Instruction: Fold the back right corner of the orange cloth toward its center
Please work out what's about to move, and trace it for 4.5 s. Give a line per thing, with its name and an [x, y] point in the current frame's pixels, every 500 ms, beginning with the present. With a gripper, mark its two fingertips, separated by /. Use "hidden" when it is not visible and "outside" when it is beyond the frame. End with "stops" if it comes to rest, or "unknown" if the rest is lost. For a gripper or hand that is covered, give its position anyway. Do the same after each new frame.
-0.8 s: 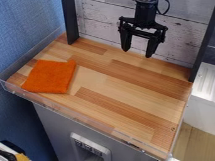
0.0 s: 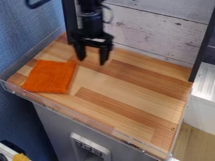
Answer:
black robot gripper: [81, 61]/[102, 65] [60, 63]/[78, 67] [39, 66]/[53, 68] [44, 75]/[48, 76] [46, 77]/[49, 77] [57, 66]/[60, 67] [63, 61]/[66, 62] [61, 63]/[63, 64] [55, 65]/[57, 65] [53, 67]/[56, 67]

